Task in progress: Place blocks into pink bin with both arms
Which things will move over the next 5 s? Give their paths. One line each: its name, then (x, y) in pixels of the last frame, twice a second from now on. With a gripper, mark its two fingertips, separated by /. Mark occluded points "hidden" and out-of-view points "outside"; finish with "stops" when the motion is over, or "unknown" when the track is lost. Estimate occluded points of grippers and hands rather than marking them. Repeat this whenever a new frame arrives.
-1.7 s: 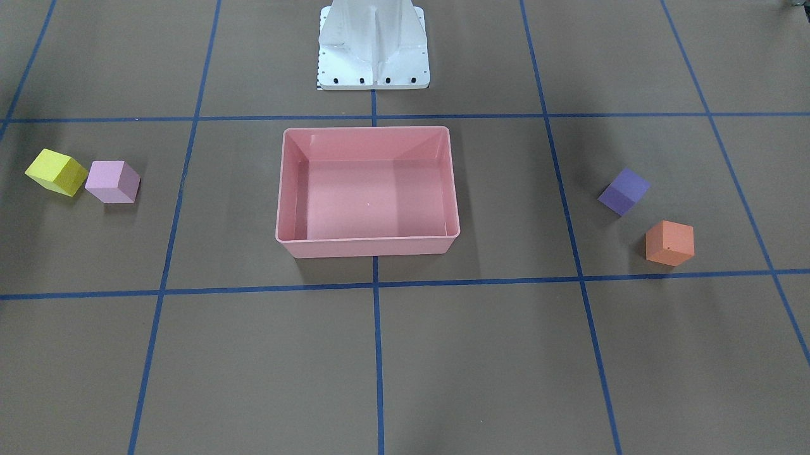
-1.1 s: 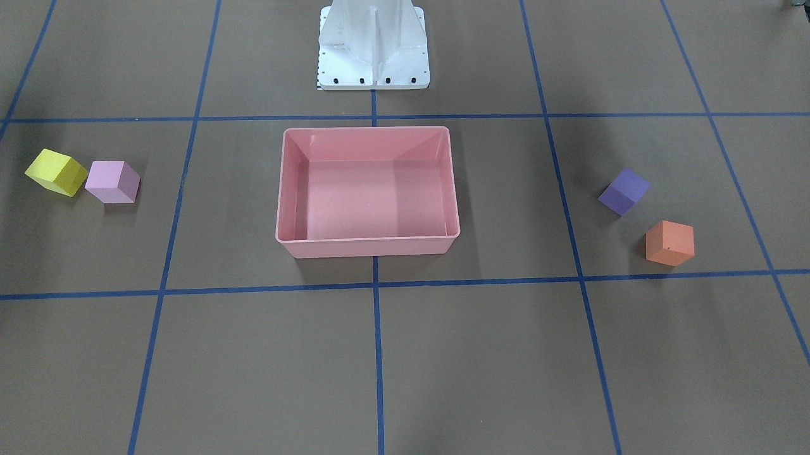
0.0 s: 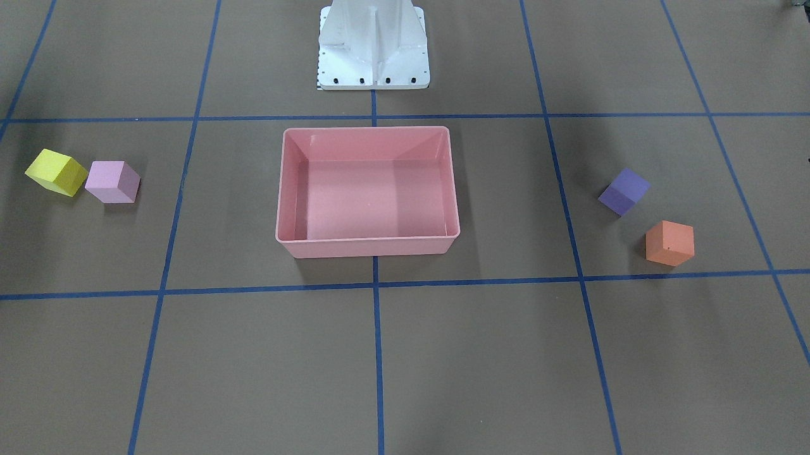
yellow block: (57, 172) (57, 172) (57, 172) (57, 172) (57, 172) (57, 172) (59, 172) (91, 175) (123, 177) (192, 171) (294, 158)
robot's left gripper: outside outside outside/(809, 165) outside/(809, 169) outside/(796, 173) outside/(796, 173) outside/(792, 174) (773, 189)/(731, 183) (724, 194)/(682, 179) (693, 190)/(654, 169) (673, 189)/(636, 162)
robot's right gripper: outside outside (2, 181)/outside (45, 175)/(3, 173) (63, 171)/(23, 166) (70, 171)/(33, 167) (69, 172)/(41, 169) (60, 179)/(34, 178) (89, 187)/(61, 184) (227, 161)/(201, 156) (315, 153)/(289, 147)

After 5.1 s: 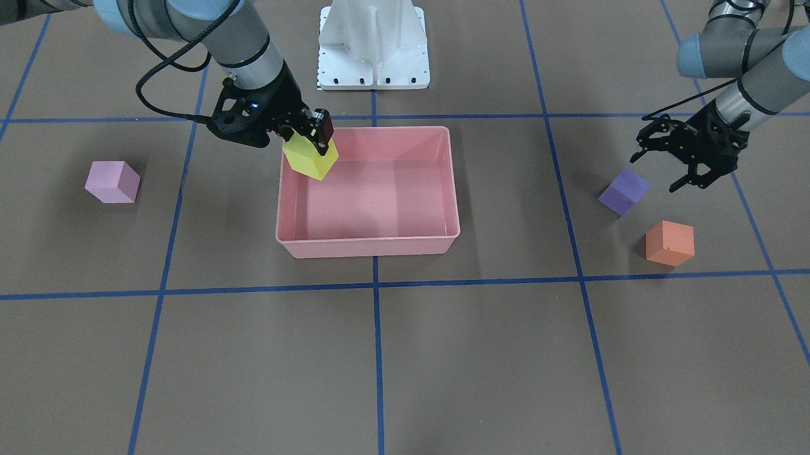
yellow block: (310, 155) (321, 171) (328, 182) stops
purple block: (624, 192) (624, 192) (624, 192) (625, 192) (624, 191) (572, 167) (497, 159) (419, 152) (382, 157) (370, 167) (370, 167)
robot's left gripper: (669, 189)/(633, 162) (658, 198)/(623, 170) (648, 198)/(615, 171) (645, 204)/(612, 178) (632, 196)/(611, 178) (581, 171)/(560, 156) (456, 147)/(432, 135) (405, 147)/(380, 137) (407, 153)/(377, 142) (411, 154)/(368, 140) (411, 153)/(368, 139)
robot's right gripper: (322, 153)/(295, 147) (336, 157)/(306, 150) (337, 157)/(295, 148) (289, 167)/(246, 157) (205, 180)/(159, 171) (112, 178)/(62, 176) (72, 177)/(25, 181) (98, 183)/(54, 187) (133, 181)/(90, 185) stops

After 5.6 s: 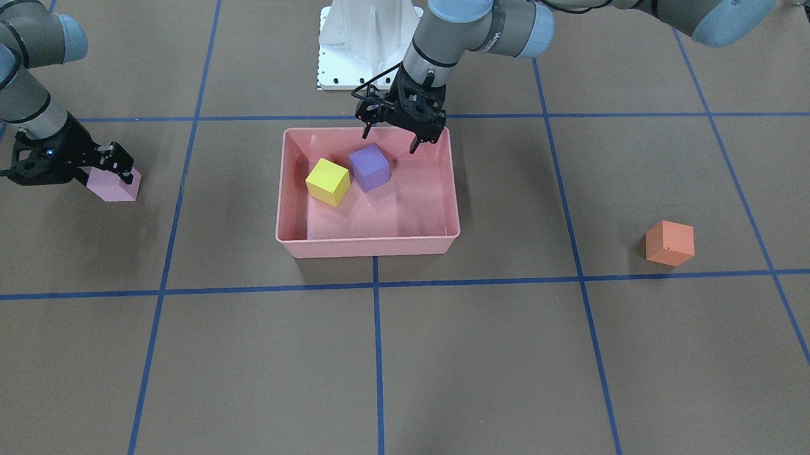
light pink block: (113, 181) (145, 185) (176, 189) (218, 186) (273, 179) (330, 178) (355, 189) (362, 204) (371, 218) (375, 225) (375, 225)
orange block: (670, 243) (670, 243) (670, 243) (670, 243) (670, 243) (670, 243) (670, 243) (670, 243) (670, 243) (648, 236) (606, 223)
robot's left gripper: (409, 152)/(367, 137) (427, 151)/(383, 136) (513, 161)/(469, 143) (607, 195)/(560, 175) (685, 232)/(636, 211) (709, 242)/(661, 221) (712, 241)/(666, 226) (706, 246)/(661, 233) (691, 244)/(648, 232) (688, 247)/(648, 236) (624, 228)/(599, 221)
robot's right gripper: (131, 181)/(89, 183) (129, 181)/(102, 183) (160, 191)/(132, 193) (254, 184)/(227, 184) (330, 173)/(302, 173) (363, 181)/(335, 180) (370, 190)/(342, 189) (380, 195)/(335, 192) (365, 195)/(319, 193) (315, 192)/(269, 190) (204, 194)/(155, 195)

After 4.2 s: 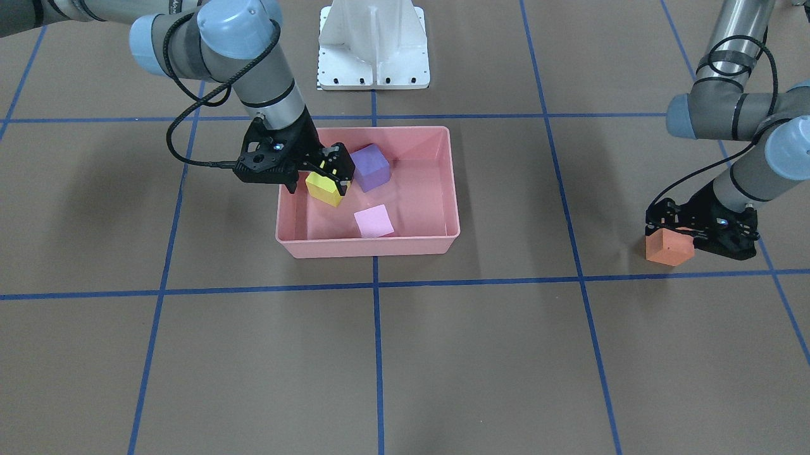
orange block: (670, 243) (628, 230) (575, 220) (495, 215) (415, 211) (396, 210) stops
robot's left gripper: (691, 245)/(648, 233) (668, 246)/(640, 239) (552, 198)/(527, 191) (445, 161)/(420, 154) (463, 171)/(421, 160) (582, 175)/(540, 162) (750, 158)/(703, 145) outside/(790, 144) outside/(806, 151) outside/(806, 144) outside/(803, 140)
robot's right gripper: (343, 193)/(297, 191) (271, 191)/(223, 190) (144, 197)/(92, 200) (91, 198)/(35, 202) (78, 197)/(21, 200) (16, 186)/outside outside outside outside stops

